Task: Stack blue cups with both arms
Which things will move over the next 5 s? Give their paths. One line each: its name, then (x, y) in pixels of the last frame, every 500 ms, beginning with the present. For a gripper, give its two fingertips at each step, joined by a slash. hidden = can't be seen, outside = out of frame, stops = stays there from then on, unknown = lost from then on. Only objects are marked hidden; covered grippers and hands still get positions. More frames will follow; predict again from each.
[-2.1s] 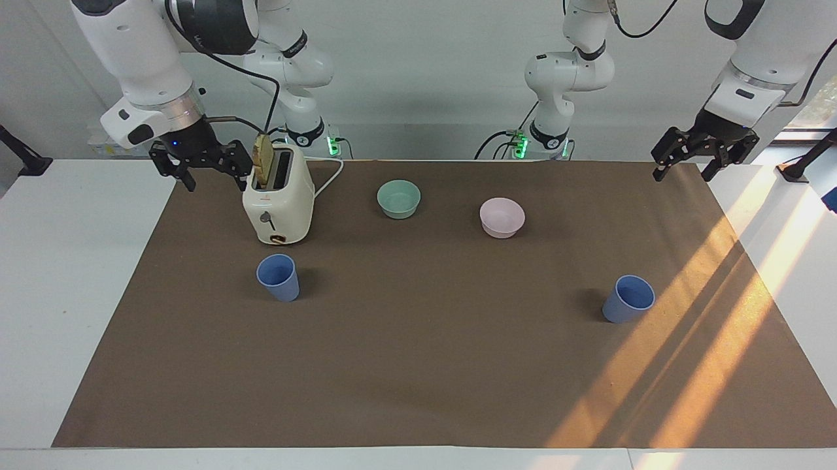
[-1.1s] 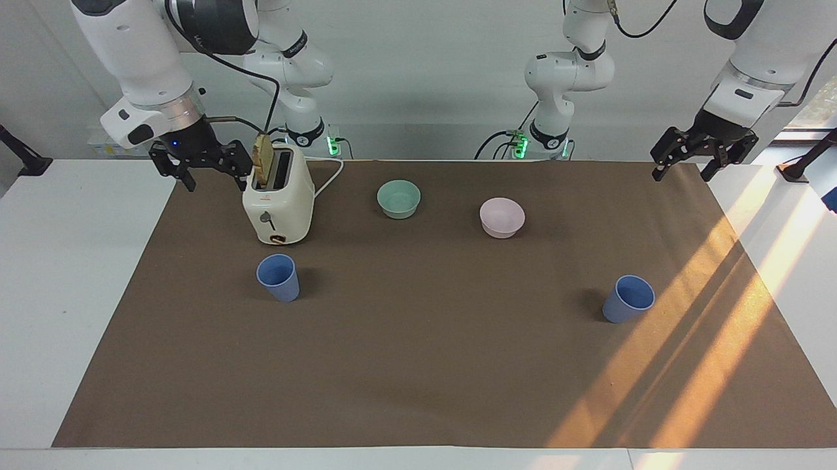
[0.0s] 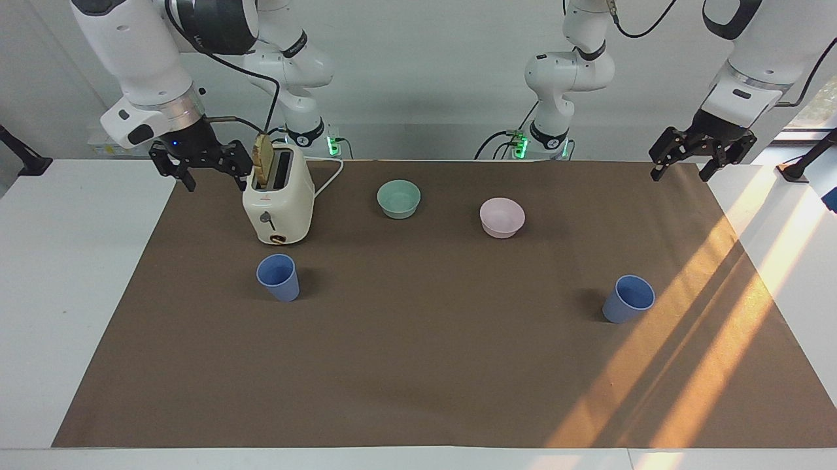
robot's left gripper: (658, 178)/(703, 177) (658, 178)/(704, 178) (659, 179)/(706, 179) (660, 180)/(707, 181) (661, 181)/(709, 182) (661, 181)/(709, 183) (660, 184)/(707, 185) (659, 184)/(706, 186) (658, 185)/(705, 187) (663, 202)/(709, 204) (660, 243)/(706, 246)

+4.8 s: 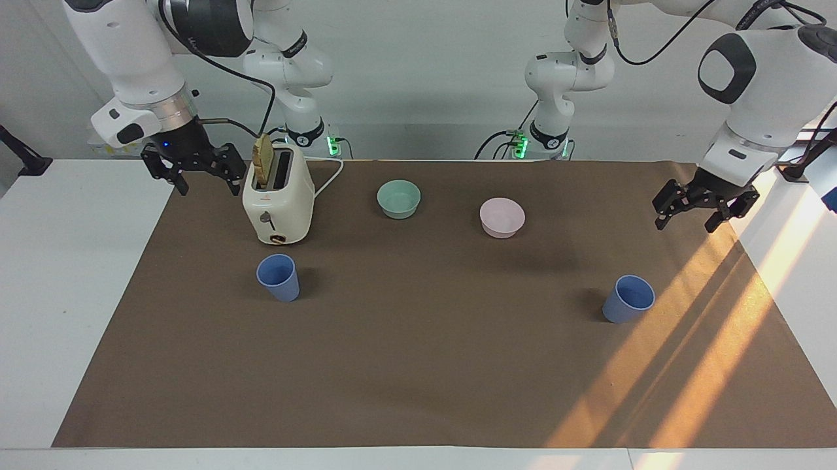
blue cup: (629, 299) (629, 299) (629, 299) (627, 299) (624, 286) (571, 274) (491, 266) (456, 273) (444, 277) stops
robot's left gripper: (662, 226)/(709, 228) (649, 266)/(693, 269) (632, 291)/(667, 294) (629, 301)/(647, 303) (639, 294)/(640, 294) (575, 280)/(576, 280) (494, 266)/(495, 266) (457, 273)/(459, 273) (450, 277)/(472, 275) (498, 248)/(536, 243) (582, 236)/(626, 236)
robot's right gripper: (187, 192)/(235, 192) (187, 192)/(235, 192) (187, 192)/(235, 192) (187, 192)/(235, 192) (187, 192)/(235, 192) (186, 192)/(234, 192) (180, 191)/(228, 192) (179, 191)/(226, 193) (179, 191)/(227, 193) (171, 204)/(216, 207) (195, 253)/(235, 256)

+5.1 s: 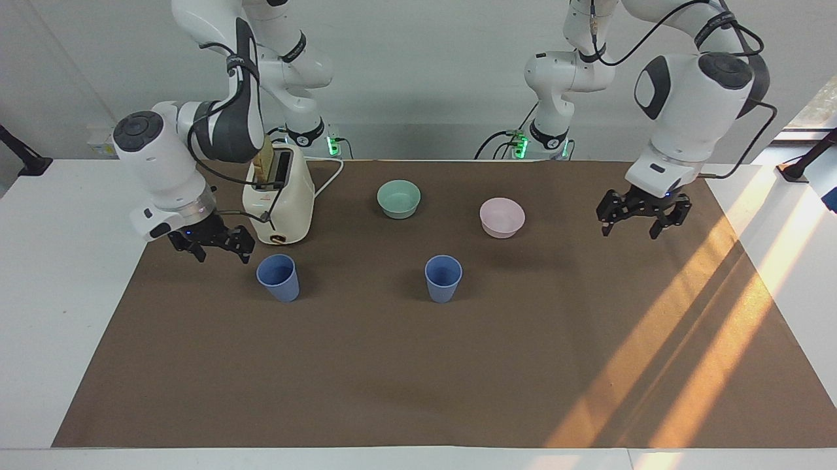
blue cup: (279, 277) (279, 277) (278, 278) (281, 277) (316, 252) (404, 236) (434, 241) (444, 250) (444, 256) (443, 264) (443, 273)
robot's left gripper: (606, 234)/(651, 236) (671, 213)/(718, 216) (668, 212)/(714, 215) (648, 208)/(693, 212) stops
robot's right gripper: (204, 259)/(245, 260) (235, 277)/(274, 277) (248, 283)/(271, 283) (258, 279)/(261, 279) (295, 252)/(297, 252) (395, 226)/(397, 226) (422, 235)/(424, 235) (424, 248)/(426, 248) (423, 252)/(425, 252) (417, 254)/(434, 255) (360, 247)/(403, 249)

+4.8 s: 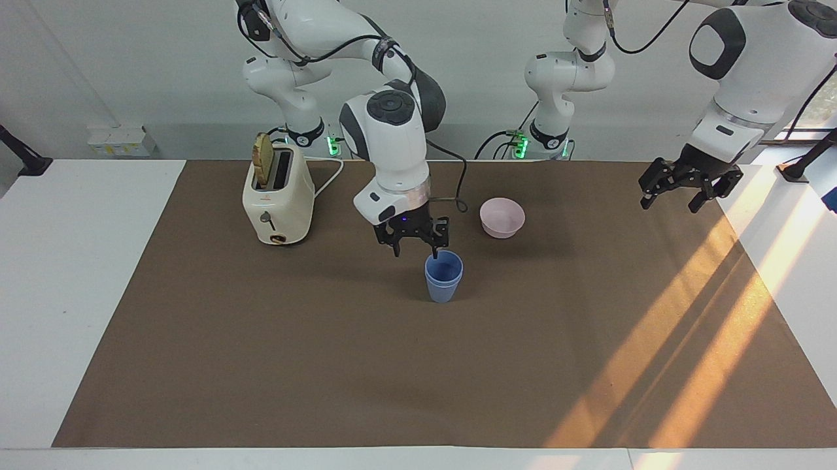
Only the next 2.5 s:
robot's left gripper: (647, 206)/(692, 209) (647, 206)/(692, 209) (648, 204)/(694, 207) (653, 190)/(700, 194) stops
robot's right gripper: (398, 254)/(432, 256) (306, 231)/(352, 231) (227, 195)/(277, 195) (188, 201)/(238, 201) stops

